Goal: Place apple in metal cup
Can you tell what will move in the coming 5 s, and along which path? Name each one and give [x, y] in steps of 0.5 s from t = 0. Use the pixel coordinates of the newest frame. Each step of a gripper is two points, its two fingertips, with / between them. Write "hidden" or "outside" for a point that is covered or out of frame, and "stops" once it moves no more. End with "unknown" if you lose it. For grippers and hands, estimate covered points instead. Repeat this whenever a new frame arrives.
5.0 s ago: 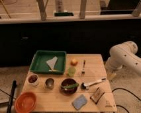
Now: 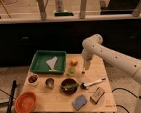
robot's right gripper: [86, 70]/[82, 57] [85, 69]/[80, 56] [84, 68]/[79, 55] [83, 67]/[78, 55] [82, 66]/[78, 54] [82, 66]/[77, 54] [81, 66]/[76, 54] [81, 66]/[76, 55] [80, 66]/[75, 55] stops

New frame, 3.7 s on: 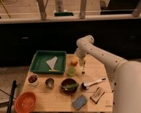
red-yellow apple: [74, 62] [74, 62] [74, 62] [74, 62] [74, 62] [73, 62] [73, 62] [72, 63] [70, 63] [69, 63] [68, 63]
robot's right gripper: [81, 66]/[75, 55] [80, 66]/[75, 55] [80, 66]/[75, 56] [79, 66]/[74, 56] [79, 67]/[73, 57] [79, 67]/[72, 58] [77, 66]/[74, 61] [75, 64]/[75, 63] [76, 60]/[75, 60] [75, 57]/[74, 56] [73, 57]/[73, 56]

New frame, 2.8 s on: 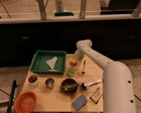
red-yellow apple: [73, 62] [72, 63] [71, 63] [70, 63] [69, 63] [67, 63] [66, 63] [65, 63] [64, 65] [62, 67] [60, 68]
robot's right gripper: [77, 67]/[73, 60] [76, 64]/[75, 63] [75, 62]/[75, 61] [75, 58]/[75, 57] [74, 56]/[73, 55] [71, 58]/[71, 57] [67, 60]/[66, 59] [63, 63]/[63, 62] [59, 66]/[58, 65] [55, 69]/[54, 68] [51, 71]/[50, 71]

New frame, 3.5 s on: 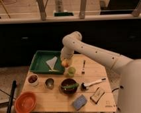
red-yellow apple: [65, 63] [64, 65] [62, 67] [60, 68] [59, 70] [57, 72] [56, 73] [54, 75] [53, 77] [51, 78] [50, 80]
robot's right gripper: [63, 63]/[63, 62] [59, 66]/[58, 65] [55, 69]/[54, 68] [51, 71]/[50, 71] [49, 74]/[48, 73] [48, 76]/[47, 76] [48, 78]/[47, 77] [49, 78]/[48, 78] [50, 79]/[49, 78] [52, 81]/[45, 78] [55, 82]/[41, 76]

